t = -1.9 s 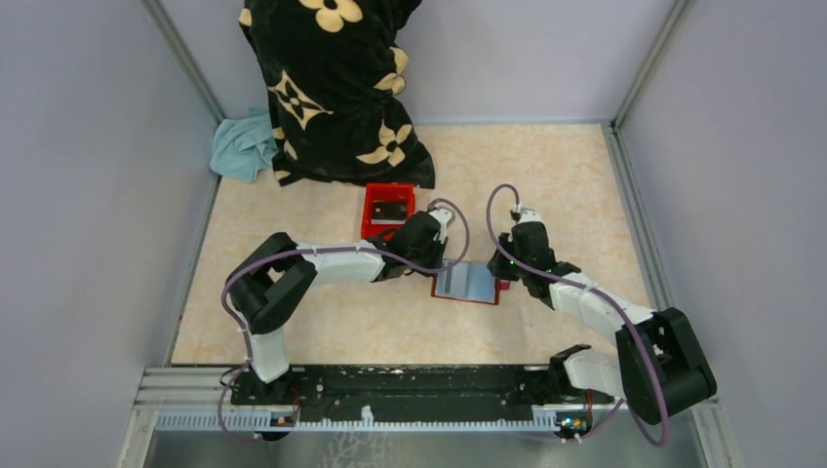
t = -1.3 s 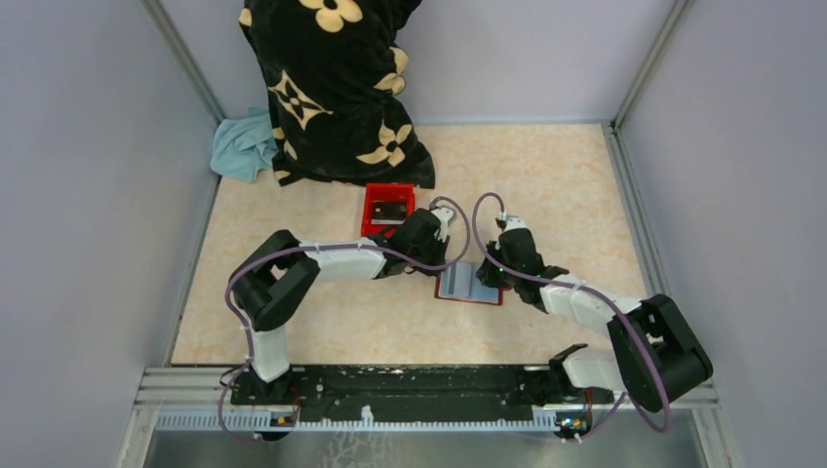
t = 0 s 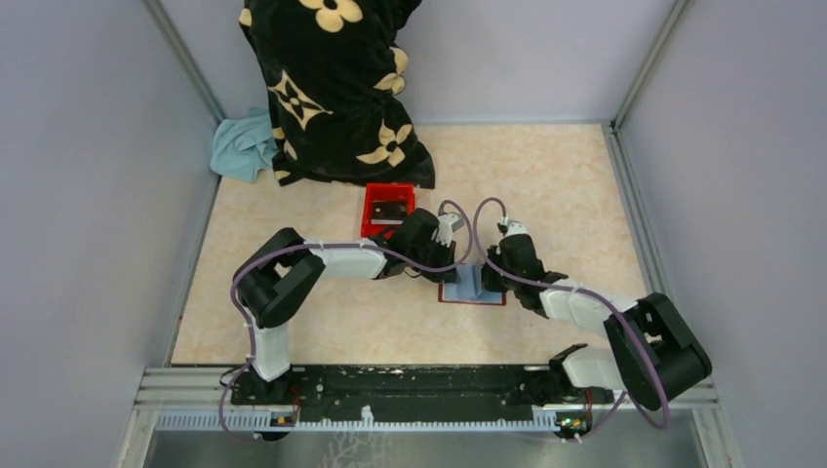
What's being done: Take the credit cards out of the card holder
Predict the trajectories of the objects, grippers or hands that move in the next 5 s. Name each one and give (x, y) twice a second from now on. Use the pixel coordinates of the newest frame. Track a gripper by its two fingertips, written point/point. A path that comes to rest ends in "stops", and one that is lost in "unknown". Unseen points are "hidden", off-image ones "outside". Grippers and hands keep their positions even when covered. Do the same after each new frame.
robot's left gripper: (459, 280)/(459, 280) (458, 280)/(458, 280) (452, 278)/(452, 278) (450, 274)/(450, 274) (471, 294)/(471, 294) (470, 291)/(470, 291) (470, 289)/(470, 289) (470, 289)/(470, 289) (470, 289)/(470, 289) (468, 288)/(468, 288) (458, 278)/(458, 278)
robot's right gripper: (477, 277)/(477, 277) (493, 266)/(496, 267) (488, 271)/(496, 271) (485, 270)/(492, 271) (483, 272)/(491, 272) (479, 268)/(486, 268) stops

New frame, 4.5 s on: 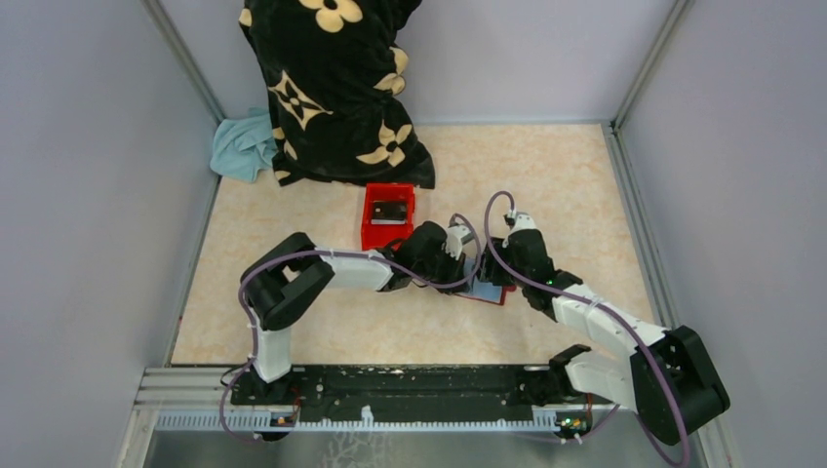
red card holder: (473, 282) (473, 281) (474, 281) (484, 281) stops
robot's left gripper: (467, 287)/(467, 287) (458, 278)/(458, 278) (467, 283)/(468, 283) (468, 282)/(469, 283) (470, 279)/(470, 280) (467, 280)/(467, 280) (468, 278)/(468, 278) (469, 278)/(469, 278) (472, 277)/(472, 277) (485, 267)/(485, 267) (493, 275)/(493, 275)
robot's right gripper: (475, 267)/(489, 268) (475, 267)/(489, 268) (475, 267)/(489, 268) (475, 271)/(488, 272) (476, 273)/(490, 274) (494, 277)/(498, 277) (496, 277)/(496, 277) (493, 275)/(493, 275) (492, 275)/(492, 275) (497, 273)/(498, 273) (511, 261)/(512, 261)

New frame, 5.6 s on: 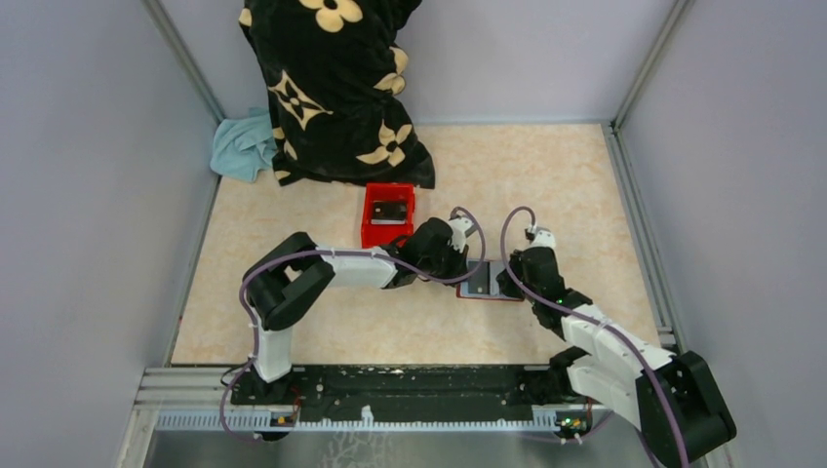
red card holder: (490, 281) (488, 279) (481, 279) (472, 277) (472, 277) (469, 276) (462, 277) (457, 279) stops
silver credit card: (504, 281) (503, 281) (495, 283) (486, 278) (486, 278) (483, 277) (477, 277) (470, 279) (467, 283) stops
robot's right gripper: (498, 276)/(500, 276) (514, 271)/(516, 272) (511, 278)/(512, 279) (501, 272)/(501, 272) (501, 272)/(501, 272) (495, 271)/(496, 271) (488, 271)/(488, 271) (483, 273)/(484, 273) (483, 279)/(484, 279) stops

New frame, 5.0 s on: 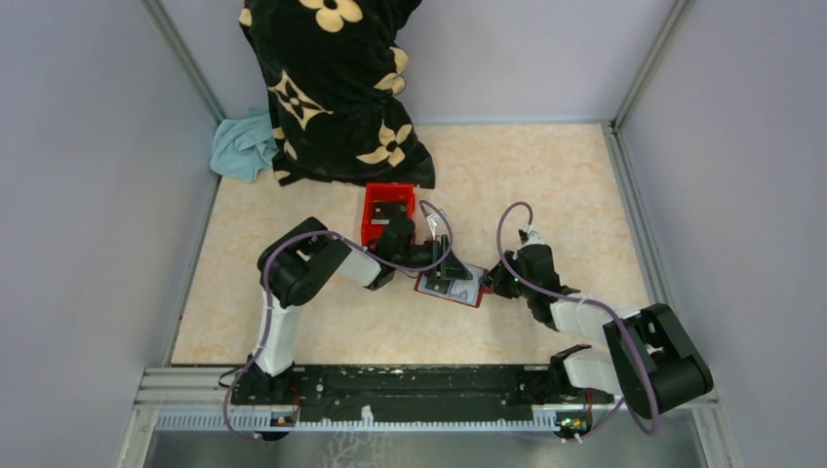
silver credit card: (464, 286) (466, 286) (468, 285) (465, 283) (457, 278) (453, 275) (452, 273) (447, 266) (449, 268) (451, 276) (453, 282)
robot's left gripper: (466, 278)/(472, 277) (465, 278)/(470, 277) (459, 276)/(463, 275) (459, 276)/(459, 276) (449, 270)/(449, 270) (451, 269)/(451, 269) (450, 259)/(450, 259) (440, 257)/(440, 257) (443, 256)/(443, 256) (449, 266)/(449, 266) (450, 271)/(450, 271)
robot's right gripper: (480, 280)/(480, 280) (483, 281)/(483, 281) (485, 281)/(486, 281) (486, 280)/(487, 280) (488, 280)/(488, 280) (487, 280)/(488, 280) (486, 279)/(487, 279) (484, 278)/(485, 278) (472, 264)/(481, 262) (470, 256)/(477, 252) (460, 269)/(464, 266)

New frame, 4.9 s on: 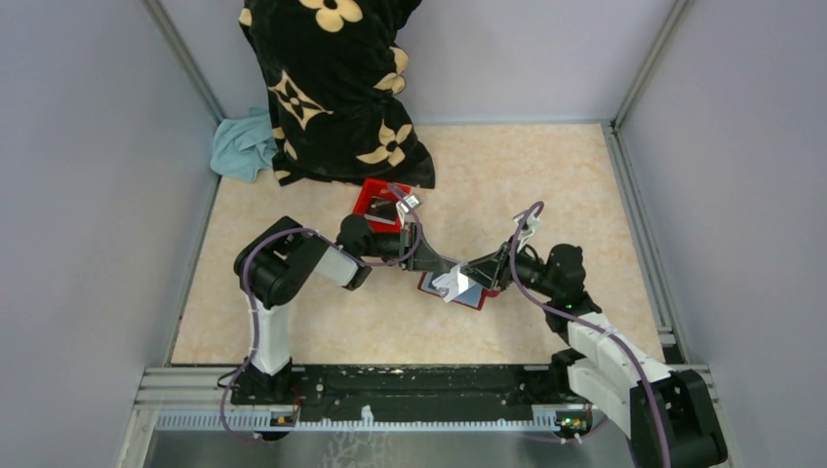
silver credit card: (452, 282) (453, 282) (451, 262) (447, 233) (441, 229) (439, 225) (423, 213) (404, 212) (396, 213) (388, 215) (380, 216)
robot's left gripper: (450, 269)/(450, 269) (449, 272)/(449, 272) (430, 228)/(436, 235) (354, 222)/(373, 218) (346, 228)/(360, 224) (364, 230)/(367, 229) (375, 234)/(378, 233) (365, 241)/(368, 240) (361, 245)/(364, 244) stops
robot's right gripper: (461, 268)/(466, 263) (461, 268)/(461, 268) (466, 243)/(466, 243) (450, 212)/(451, 212) (446, 214)/(447, 214) (448, 212)/(448, 212) (427, 195)/(427, 194) (411, 199)/(411, 199) (391, 200)/(392, 200) (375, 194)/(375, 194) (372, 199)/(373, 199)

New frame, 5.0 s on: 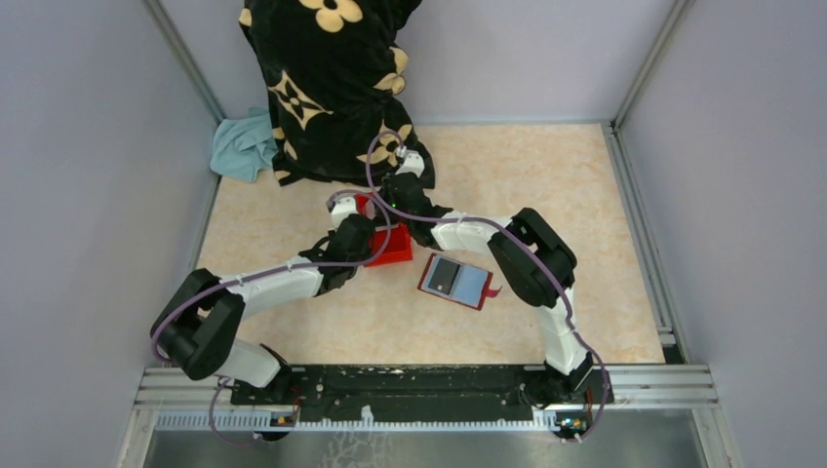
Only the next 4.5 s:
robot's left gripper: (360, 246)/(365, 245) (360, 248)/(370, 246) (361, 248)/(371, 246) (344, 241)/(365, 235) (400, 243)/(408, 244) (442, 252)/(449, 255) (437, 265)/(444, 269) (435, 265)/(443, 268) (437, 266)/(440, 267) (441, 269)/(441, 269)
robot's right gripper: (373, 199)/(373, 199) (378, 197)/(382, 197) (388, 187)/(392, 187) (456, 211)/(457, 211) (470, 296)/(471, 296) (475, 288)/(475, 288) (469, 295)/(470, 295) (470, 303)/(470, 303) (467, 300)/(467, 300) (458, 268)/(459, 268)

